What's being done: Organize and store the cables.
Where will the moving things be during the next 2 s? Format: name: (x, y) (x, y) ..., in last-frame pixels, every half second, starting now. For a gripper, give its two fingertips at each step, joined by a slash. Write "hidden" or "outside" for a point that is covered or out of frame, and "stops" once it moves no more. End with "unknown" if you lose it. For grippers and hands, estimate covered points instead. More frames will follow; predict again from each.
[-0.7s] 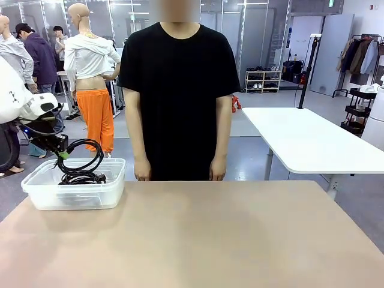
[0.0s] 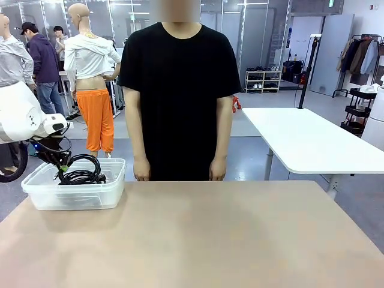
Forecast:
robot's left gripper: (65, 170)/(61, 169) (71, 167)/(53, 165) (72, 162)/(52, 160) stops

